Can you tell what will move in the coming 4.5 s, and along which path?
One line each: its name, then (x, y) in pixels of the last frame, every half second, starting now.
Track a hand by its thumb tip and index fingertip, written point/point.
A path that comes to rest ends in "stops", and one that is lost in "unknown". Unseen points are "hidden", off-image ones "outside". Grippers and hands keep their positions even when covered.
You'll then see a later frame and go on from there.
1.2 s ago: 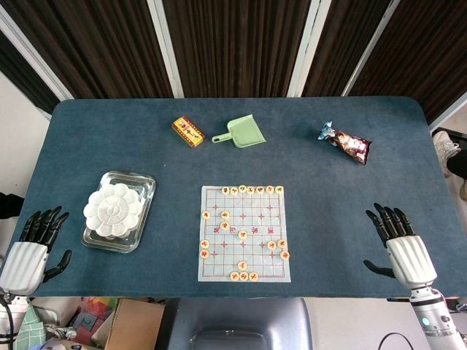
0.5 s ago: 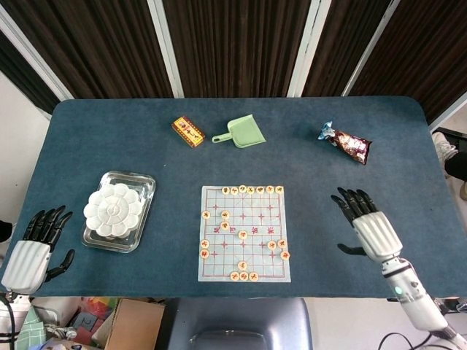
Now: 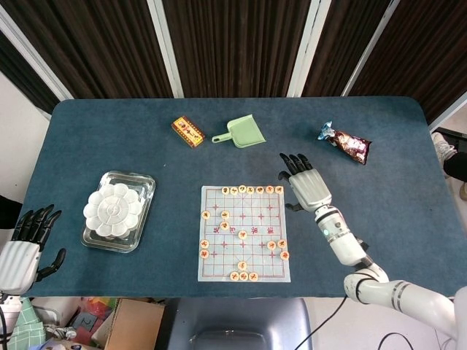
right robot hand: (286, 205)/(279, 178) (270, 197)/(266, 180) (265, 196)/(262, 183) (267, 195)/(265, 183) (268, 195)/(266, 184) (269, 193)/(267, 184) (272, 192)/(270, 183) (278, 193)/(275, 184) (281, 195)/(276, 178) (299, 206)/(290, 169)

